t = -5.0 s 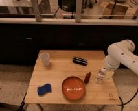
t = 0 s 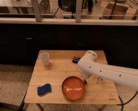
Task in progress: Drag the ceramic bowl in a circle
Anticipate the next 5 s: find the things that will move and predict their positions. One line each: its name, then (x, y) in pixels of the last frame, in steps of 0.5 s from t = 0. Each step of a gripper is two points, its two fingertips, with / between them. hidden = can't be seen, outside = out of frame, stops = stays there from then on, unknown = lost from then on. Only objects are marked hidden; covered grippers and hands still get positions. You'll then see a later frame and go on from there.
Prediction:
robot's right gripper: (89, 86)/(79, 73) (88, 86)/(78, 74) (85, 84)/(78, 76) (82, 81)/(79, 77) (79, 78)/(78, 77) (78, 76)/(77, 75) (77, 77)/(76, 76) (76, 76)/(75, 75) (76, 76)/(75, 74) (87, 79)/(78, 71) (100, 85)/(87, 75)

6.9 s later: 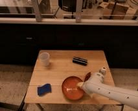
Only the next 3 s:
red-brown ceramic bowl: (74, 88) (74, 88) (75, 86) (74, 81) (72, 79) (69, 79) (66, 78)
robot's right gripper: (89, 97)/(78, 88) (85, 94)/(82, 91) (84, 91)/(83, 90) (82, 87)/(81, 86) (79, 85)/(78, 84) (77, 85)/(76, 84) (75, 83)/(74, 82)

